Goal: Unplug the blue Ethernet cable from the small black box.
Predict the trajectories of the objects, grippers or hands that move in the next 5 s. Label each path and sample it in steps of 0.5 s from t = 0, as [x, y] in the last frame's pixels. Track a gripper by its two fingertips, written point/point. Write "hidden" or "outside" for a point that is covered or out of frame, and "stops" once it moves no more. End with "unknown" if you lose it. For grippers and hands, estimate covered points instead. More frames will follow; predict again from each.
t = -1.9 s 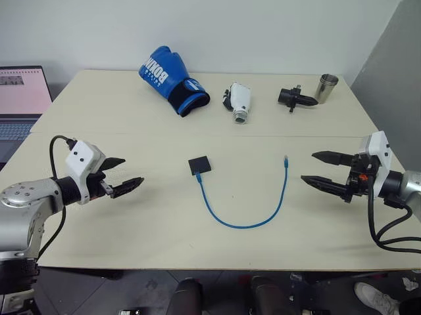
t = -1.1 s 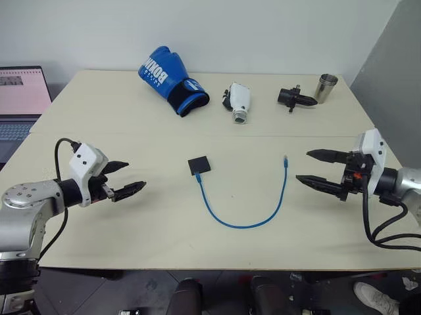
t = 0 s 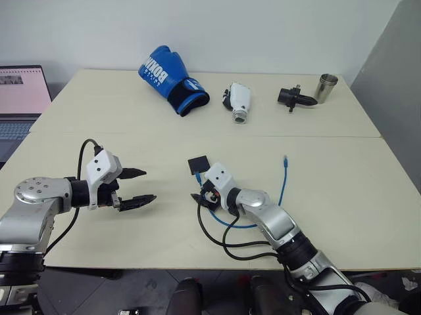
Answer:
small black box: [199, 165] [191, 167] [197, 157] [188, 164] [187, 165] [188, 167] [193, 168] [197, 169] stops
blue Ethernet cable: [247, 200] [252, 199] [272, 184] [271, 181] [270, 179] [271, 180] [274, 183] [276, 185] stops
left gripper: [147, 173]/[157, 196] [146, 171]/[157, 196] [154, 163]/[164, 178] [182, 165]/[185, 172] [189, 162]/[194, 169] [190, 164]/[195, 170] [194, 165]/[197, 171] [197, 166]/[199, 171] [200, 165]/[202, 171] stops
right gripper: [208, 183]/[191, 194] [204, 179]/[201, 182] [215, 163]/[214, 167] [211, 167]/[211, 171] [210, 166]/[210, 172] [211, 167]/[211, 173] [215, 163]/[213, 176] [219, 159]/[215, 179] [216, 168]/[212, 182] [214, 168]/[209, 179] [214, 167]/[209, 178]

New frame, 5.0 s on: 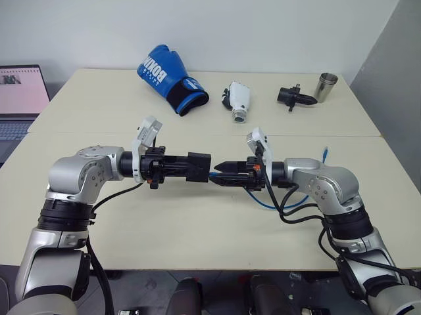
small black box: [199, 167] [199, 167] [199, 166] [199, 165] [193, 159] [197, 163] [200, 165] stops
left gripper: [201, 165]/[203, 170] [201, 164]/[203, 169] [201, 163]/[203, 169] [201, 163]/[203, 168] [195, 156]/[197, 161] [199, 160]/[201, 165] [202, 162]/[204, 167] stops
right gripper: [214, 167]/[209, 178] [212, 170]/[209, 175] [215, 170]/[212, 175] [218, 169]/[215, 175] [226, 167]/[222, 176] [221, 166]/[217, 176] [215, 167]/[211, 178] stops

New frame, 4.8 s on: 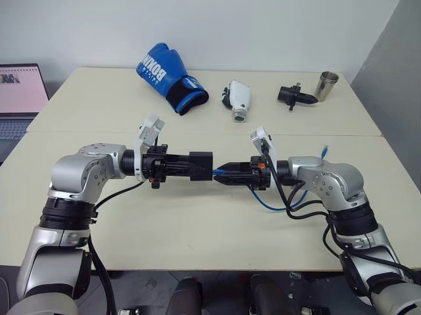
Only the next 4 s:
small black box: [201, 166] [201, 166] [201, 166] [202, 166] [191, 160] [189, 157] [189, 147] [164, 145] [147, 150]
blue Ethernet cable: [278, 184] [277, 183] [277, 183] [277, 184] [279, 185] [301, 176] [317, 169] stops
left gripper: [203, 163]/[205, 169] [203, 163]/[205, 169] [203, 163]/[205, 169] [204, 163]/[206, 169] [193, 157]/[195, 162] [191, 154]/[194, 159] [190, 144]/[194, 148] [164, 141]/[171, 147] [144, 146]/[159, 155]
right gripper: [216, 169]/[213, 178] [216, 169]/[213, 176] [216, 169]/[213, 173] [217, 169]/[214, 173] [225, 170]/[222, 174] [262, 147]/[259, 150] [285, 120]/[271, 127] [255, 133]/[240, 152] [235, 147]/[224, 174]

